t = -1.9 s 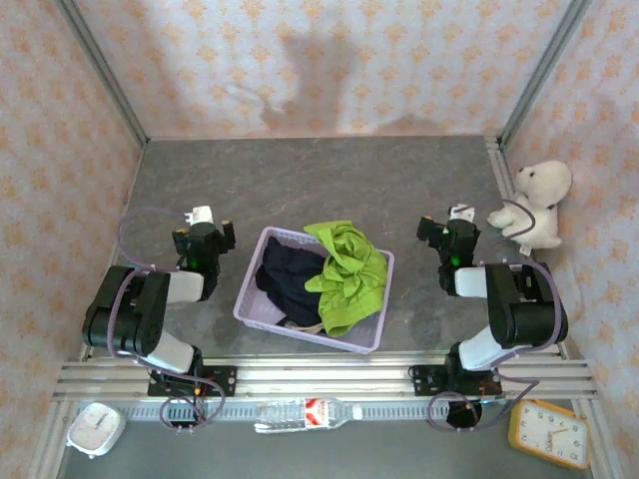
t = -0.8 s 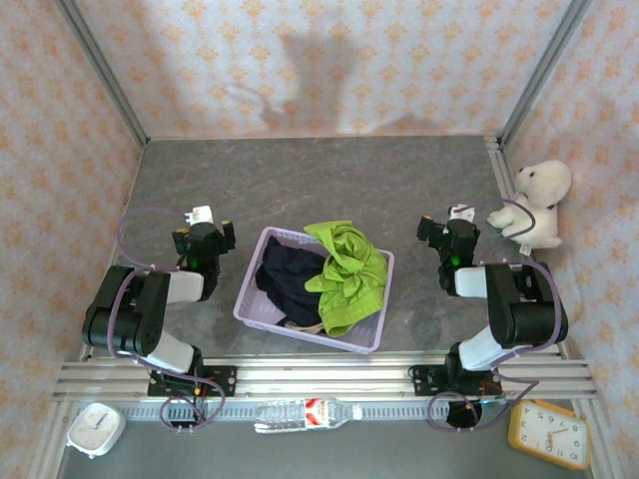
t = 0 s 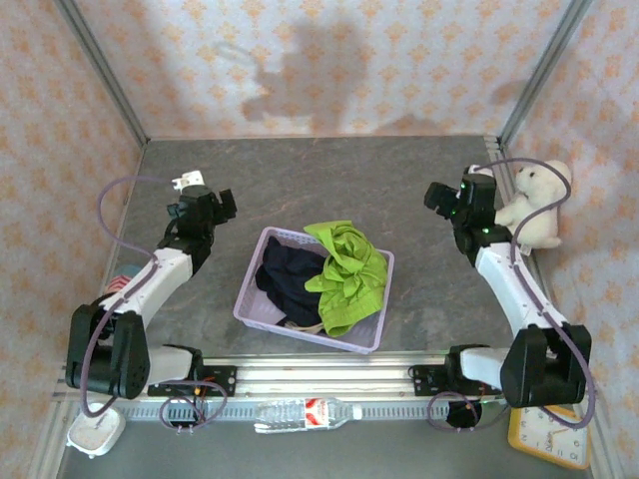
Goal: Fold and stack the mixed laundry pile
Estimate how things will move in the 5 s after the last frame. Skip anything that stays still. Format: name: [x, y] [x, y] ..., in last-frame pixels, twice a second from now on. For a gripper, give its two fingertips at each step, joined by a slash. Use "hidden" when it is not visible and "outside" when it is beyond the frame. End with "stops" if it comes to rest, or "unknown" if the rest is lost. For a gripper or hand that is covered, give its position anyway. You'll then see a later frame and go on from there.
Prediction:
lavender plastic laundry basket: [313, 289] [314, 285] [314, 280] [327, 269] [388, 234] [449, 199] stops
lime green shorts: [348, 276] [348, 272] [348, 268] [359, 259] [414, 230] [468, 202] [467, 204] [466, 204] [458, 138] [368, 184] [328, 201]
dark navy garment: [295, 281] [296, 276] [297, 271] [311, 260] [377, 227] [443, 195] stops
white plush animal: [534, 206] [534, 206] [534, 206] [535, 206] [536, 208] [538, 211] [542, 218] stops
robot's left gripper: [185, 203]/[221, 193] [220, 225]/[252, 209] [226, 243]/[255, 223] [234, 238]/[262, 216] [236, 239]/[264, 217] [234, 252]/[262, 230] [242, 249]/[270, 228] [242, 251]/[270, 230] [244, 247]/[272, 225] [224, 247]/[248, 221] [234, 268]/[258, 243]
robot's right gripper: [436, 190]/[466, 201] [388, 244]/[409, 254] [384, 274]/[395, 281] [393, 259]/[393, 259] [464, 200]/[464, 200] [497, 216]/[503, 233] [474, 194]/[487, 218] [472, 215]/[472, 215] [461, 117]/[461, 117] [362, 118]/[363, 119] [325, 203]/[346, 213]

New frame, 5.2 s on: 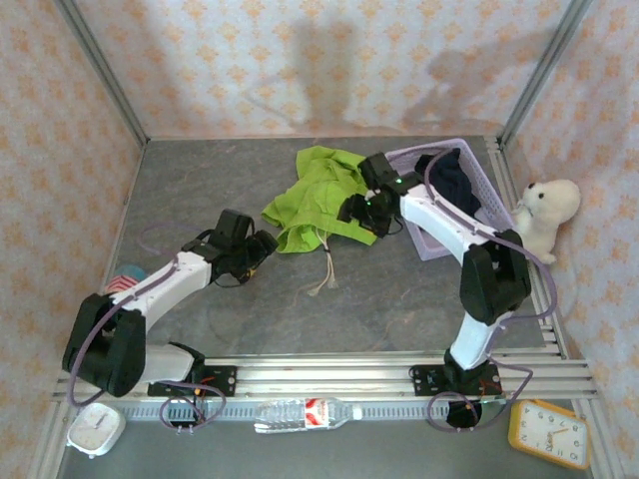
lime green shorts: [324, 200] [326, 200] [320, 178] [313, 156] [312, 157] [318, 194] [311, 214] [301, 225] [299, 228] [291, 232] [286, 229]
robot's left gripper: [253, 267]/[272, 247] [268, 256]/[280, 243] [286, 245]/[286, 245] [259, 179]/[259, 179] [207, 128]/[207, 128] [185, 119]/[185, 119] [218, 134]/[235, 127] [213, 185]/[243, 169] [223, 278]/[241, 263] [212, 261]/[226, 246] [198, 204]/[224, 189]
robot's right gripper: [344, 220]/[365, 229] [363, 233]/[383, 244] [371, 230]/[371, 230] [372, 165]/[372, 165] [379, 129]/[379, 129] [400, 131]/[400, 131] [365, 130]/[373, 139] [365, 155]/[379, 165] [362, 235]/[375, 239] [346, 269]/[359, 271] [305, 235]/[319, 238]

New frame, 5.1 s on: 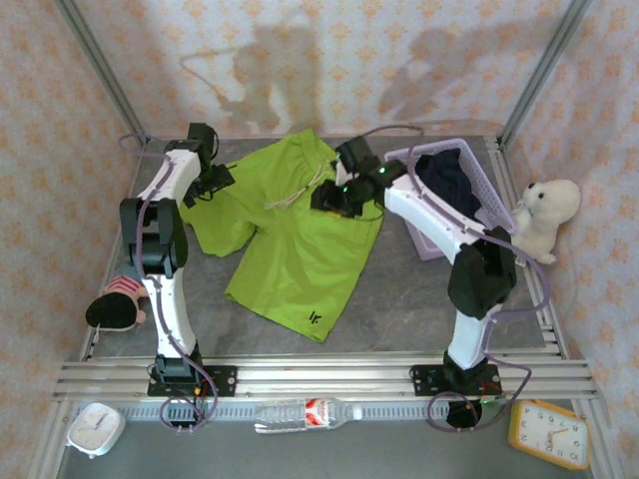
lime green shorts: [285, 228] [285, 228] [284, 230] [284, 240] [285, 241] [285, 241] [285, 241] [286, 241] stops
robot's left gripper: [195, 202]/[223, 187] [242, 268]/[269, 250] [231, 267]/[254, 250] [216, 236]/[246, 227] [222, 242]/[250, 230] [231, 266]/[257, 253] [234, 261]/[262, 250] [237, 261]/[265, 249] [235, 262]/[264, 250] [235, 246]/[268, 233] [224, 267]/[257, 252]
robot's right gripper: [314, 209]/[327, 212] [337, 194]/[350, 196] [366, 225]/[377, 228] [347, 266]/[361, 270] [351, 194]/[364, 198] [362, 220]/[362, 220] [385, 217]/[390, 220] [356, 232]/[364, 236] [382, 233]/[383, 234] [384, 233]/[402, 243] [381, 259]/[401, 271]

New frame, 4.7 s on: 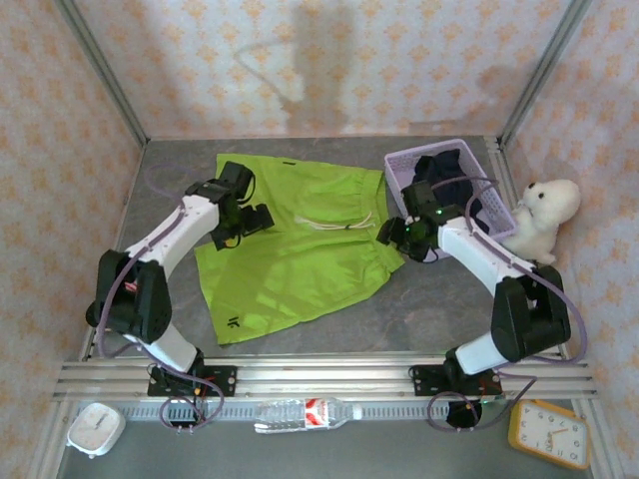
lime green shorts: [291, 242] [291, 242] [291, 242] [291, 242] [297, 237] [295, 221] [303, 208] [304, 206] [304, 207] [292, 243] [298, 265]
robot's left gripper: [232, 241]/[265, 226] [219, 298]/[251, 280] [218, 332]/[247, 317] [232, 334]/[233, 334] [211, 287]/[211, 287] [202, 212]/[202, 212] [217, 150]/[229, 142] [221, 180]/[244, 166] [238, 220]/[255, 212] [217, 270]/[235, 262] [203, 239]/[233, 222]
robot's right gripper: [384, 241]/[405, 251] [381, 257]/[395, 266] [387, 259]/[388, 260] [388, 261]/[390, 262] [389, 283]/[391, 284] [393, 244]/[395, 246] [387, 171]/[397, 187] [366, 170]/[380, 183] [354, 210]/[367, 217] [344, 247]/[360, 253] [352, 231]/[375, 240]

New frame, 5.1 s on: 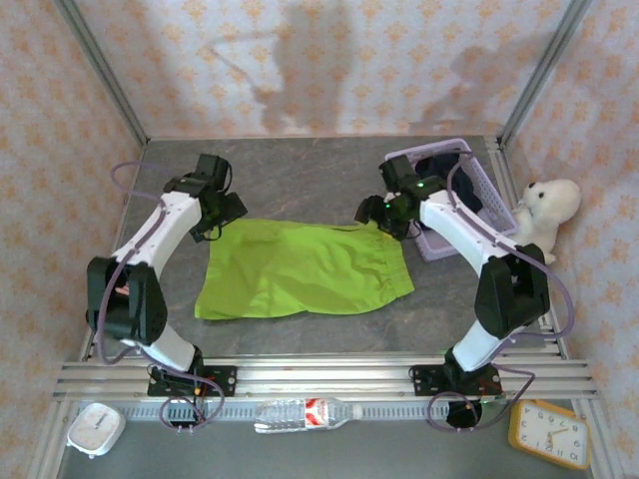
lime green shorts: [301, 268] [301, 269] [311, 257] [313, 256] [313, 256] [305, 254] [291, 250] [281, 247] [286, 247] [302, 248] [319, 250]
robot's left gripper: [206, 231]/[235, 214] [217, 247]/[233, 239] [213, 244]/[225, 239] [208, 243]/[228, 236] [247, 259]/[270, 248] [238, 273]/[262, 263] [200, 247]/[228, 239] [211, 249]/[239, 234] [261, 255]/[282, 245] [289, 256]/[289, 256] [327, 260]/[327, 260]
robot's right gripper: [361, 222]/[384, 233] [368, 229]/[374, 232] [377, 200]/[377, 200] [366, 198]/[383, 206] [349, 221]/[362, 226] [346, 226]/[365, 234] [356, 220]/[388, 230] [355, 247]/[384, 251] [371, 246]/[373, 246] [380, 245]/[382, 245] [394, 231]/[397, 231]

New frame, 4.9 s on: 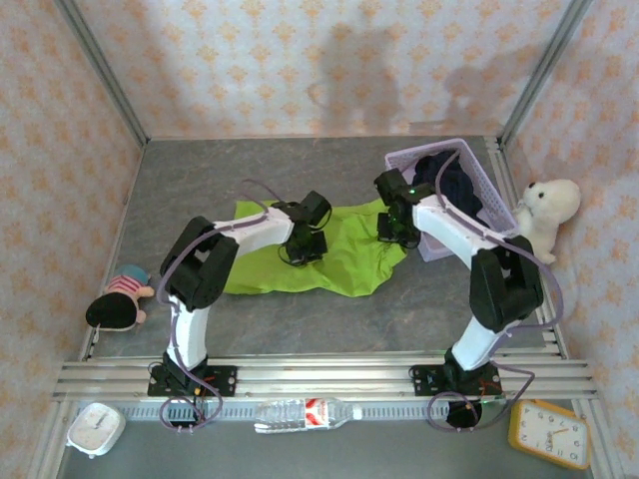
lime green shorts: [316, 249] [331, 254] [334, 255] [322, 255] [307, 255] [300, 258] [300, 258] [300, 257] [292, 266] [290, 268] [286, 267]
robot's left gripper: [315, 259]/[315, 259] [354, 258]/[354, 258] [286, 264]/[287, 264] [277, 286]/[277, 286] [279, 285]/[279, 285] [243, 277]/[264, 270] [271, 252]/[292, 248] [273, 252]/[273, 252] [235, 285]/[250, 278] [255, 250]/[264, 245] [246, 257]/[254, 254]
robot's right gripper: [393, 238]/[395, 238] [394, 218]/[396, 219] [398, 221]/[400, 221] [376, 221]/[378, 221] [298, 223]/[321, 224] [337, 205]/[356, 210] [343, 229]/[359, 233] [345, 232]/[361, 235] [344, 233]/[359, 236] [320, 223]/[328, 225] [310, 227]/[318, 230]

